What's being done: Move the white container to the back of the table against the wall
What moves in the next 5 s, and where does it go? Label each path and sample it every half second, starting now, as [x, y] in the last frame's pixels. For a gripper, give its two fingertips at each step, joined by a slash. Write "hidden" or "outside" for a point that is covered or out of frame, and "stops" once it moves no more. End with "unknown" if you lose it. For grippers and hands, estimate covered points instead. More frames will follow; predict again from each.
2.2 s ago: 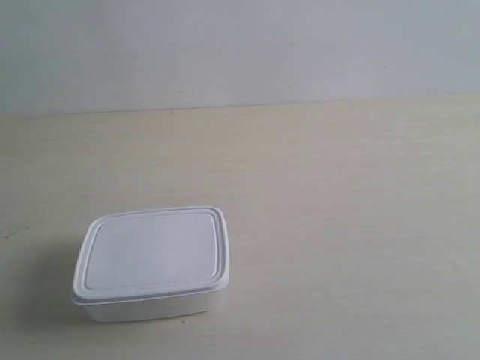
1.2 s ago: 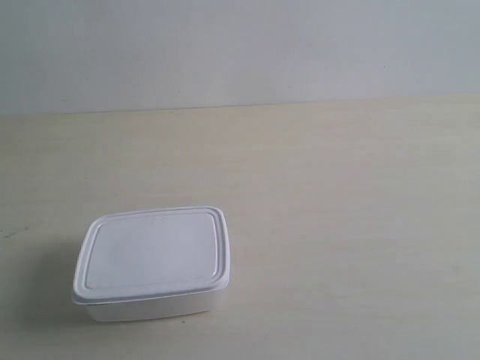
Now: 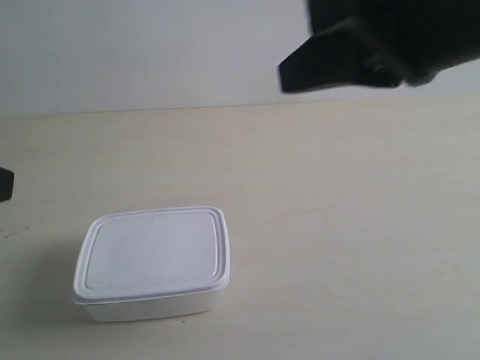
white lidded container: [151, 263] [151, 263] [151, 263] [152, 263] [152, 262] [153, 259] [154, 253] [161, 238] [174, 214] [179, 195] [181, 180]
robot's left gripper: [7, 183]/[8, 184] [49, 273]/[50, 273] [72, 327]/[72, 327] [94, 333]/[95, 333] [96, 318]/[96, 318] [96, 307]/[97, 307] [96, 300]/[97, 300] [108, 286]/[108, 286] [135, 261]/[136, 261] [152, 242]/[152, 242] [156, 218]/[156, 218]
robot's right gripper: [275, 86]/[276, 86] [195, 261]/[195, 261] [179, 326]/[180, 325] [182, 330]/[183, 329] [179, 319]/[179, 319] [175, 308]/[176, 308] [177, 304]/[177, 304] [187, 282]/[187, 282] [213, 250]/[213, 250] [211, 230]/[212, 229] [219, 211]/[220, 211]

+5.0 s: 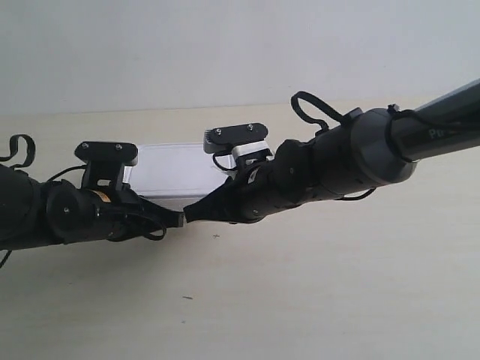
white lidded container: [181, 180] [182, 171] [183, 162] [184, 151] [186, 142] [188, 136] [189, 130] [191, 124] [191, 121] [192, 118] [193, 113]
robot's left gripper: [156, 218]/[156, 218] [160, 210]/[160, 210] [158, 188]/[159, 188] [164, 179]/[164, 180] [170, 171]/[170, 172] [169, 164]/[170, 164] [177, 157]/[178, 158] [184, 144]/[184, 144] [185, 149]/[186, 149] [208, 132]/[208, 132] [210, 130]/[210, 130]
robot's right gripper: [219, 211]/[220, 211] [222, 199]/[222, 198] [217, 186]/[218, 186] [220, 164]/[220, 164] [218, 164]/[219, 164] [217, 158]/[217, 158] [217, 145]/[218, 145] [218, 140]/[218, 140] [214, 120]/[214, 120] [215, 108]/[216, 108] [216, 103]/[217, 103]

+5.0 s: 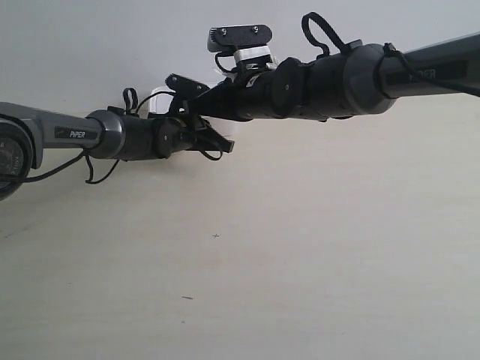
robot's left gripper: [210, 130]/[210, 130] [201, 135]/[202, 136] [191, 123]/[191, 123] [99, 32]/[100, 32] outside outside outside outside outside outside outside
robot's right gripper: [216, 103]/[217, 103] [216, 103]/[217, 103] [215, 103]/[216, 103] [342, 37]/[342, 36] outside outside outside outside outside outside outside

